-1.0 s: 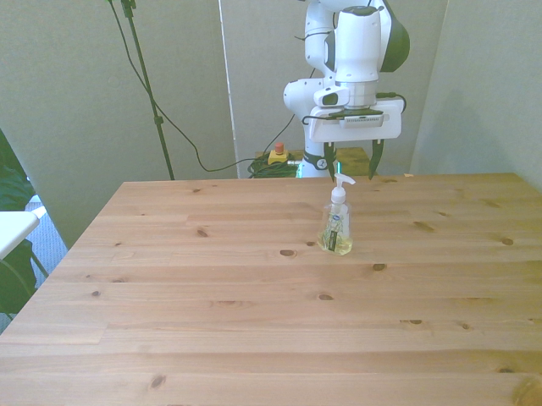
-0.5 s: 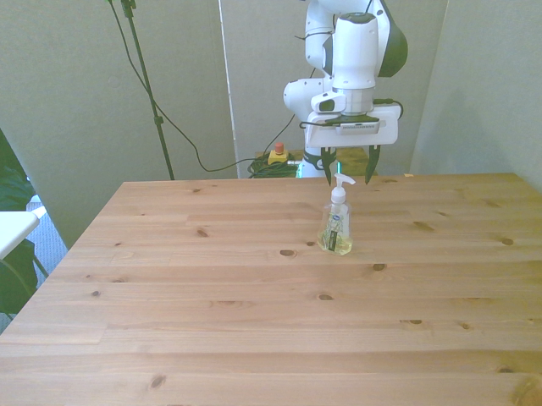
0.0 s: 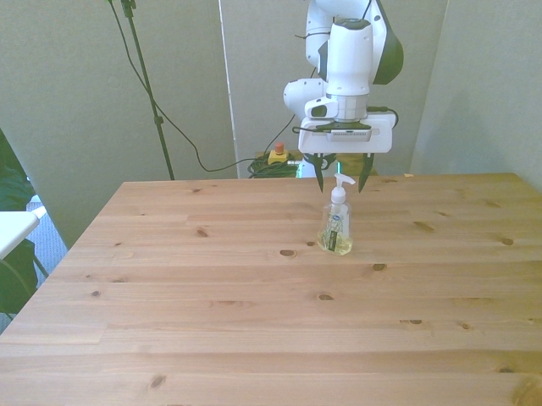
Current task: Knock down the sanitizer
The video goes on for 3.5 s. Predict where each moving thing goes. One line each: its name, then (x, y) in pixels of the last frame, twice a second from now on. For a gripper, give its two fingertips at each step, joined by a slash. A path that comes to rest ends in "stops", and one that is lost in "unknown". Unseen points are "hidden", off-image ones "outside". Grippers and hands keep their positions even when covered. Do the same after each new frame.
clear sanitizer pump bottle: (336, 223) (336, 223) (336, 223) (336, 224) (329, 236) (320, 257) (311, 278) (311, 278)
robot gripper: (322, 192)/(359, 193) (332, 201)/(360, 203) (339, 208)/(354, 209) (345, 215)/(347, 215) (339, 229)/(340, 229) (329, 238)/(331, 238) (319, 247)/(322, 247) (330, 224)/(348, 226)

